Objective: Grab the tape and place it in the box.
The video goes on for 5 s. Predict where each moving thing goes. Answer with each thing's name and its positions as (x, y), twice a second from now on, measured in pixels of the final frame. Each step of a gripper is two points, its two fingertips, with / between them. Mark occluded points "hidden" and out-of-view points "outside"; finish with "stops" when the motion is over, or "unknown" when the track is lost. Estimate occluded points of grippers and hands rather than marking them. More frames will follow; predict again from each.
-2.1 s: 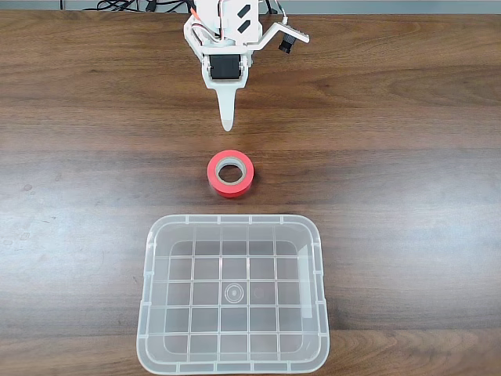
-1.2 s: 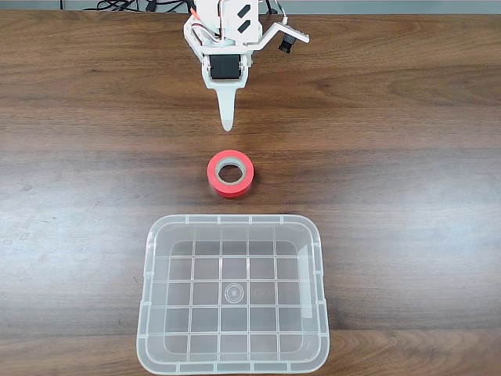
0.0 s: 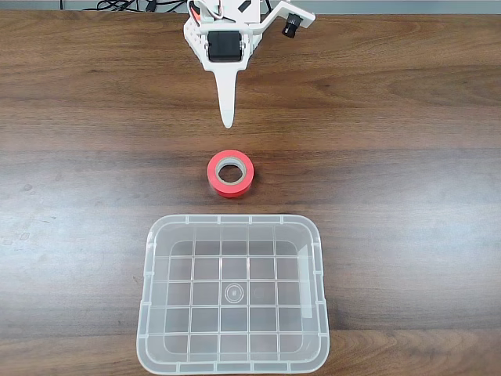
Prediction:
red tape roll: (230, 173) (230, 173) (230, 173) (230, 173) (230, 173) (230, 172) (227, 165) (224, 157) (222, 139) (220, 132) (244, 235)
gripper: (228, 130)/(228, 130) (227, 102)/(227, 102) (222, 146)/(222, 146) (222, 170)/(222, 170) (223, 168)/(223, 154) (224, 172)/(222, 158) (224, 172)/(223, 168) (224, 164)/(223, 159) (222, 141)/(221, 137) (220, 138)/(219, 134) (242, 229)/(241, 224)

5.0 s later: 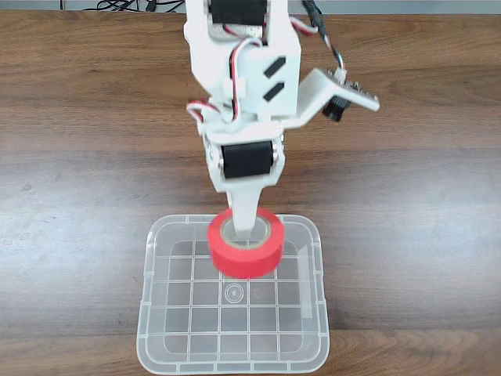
red tape roll: (246, 243) (244, 268) (243, 294) (242, 309) stops
gripper: (244, 239)/(242, 234) (245, 298)/(244, 292) (245, 300)/(242, 284) (245, 300)/(241, 282) (244, 266)/(243, 265) (257, 170)/(257, 170) (242, 88)/(242, 88) (238, 121)/(238, 121) (230, 135)/(230, 135) stops

